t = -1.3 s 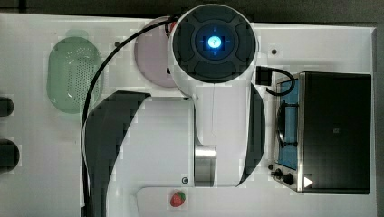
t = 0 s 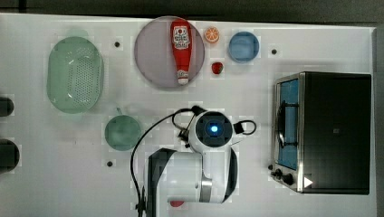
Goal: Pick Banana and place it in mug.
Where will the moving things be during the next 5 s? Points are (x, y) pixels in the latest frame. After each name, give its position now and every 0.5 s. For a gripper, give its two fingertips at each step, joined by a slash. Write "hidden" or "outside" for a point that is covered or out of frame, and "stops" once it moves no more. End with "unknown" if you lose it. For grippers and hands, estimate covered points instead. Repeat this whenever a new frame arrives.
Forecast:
yellow toy banana: hidden (199, 131) (199, 131) hidden hidden (211, 114) (195, 117) (166, 123) (137, 130) (123, 132) (123, 132)
gripper: (215, 152)/(190, 140) (213, 140)/(188, 135) (213, 137)/(190, 133) (205, 133)/(196, 132) (208, 134)/(198, 132) (220, 136)/(208, 133) (191, 138)/(175, 135) (131, 147)/(116, 142) (117, 145)/(106, 140) (127, 139)/(114, 132) (130, 145)/(108, 130)

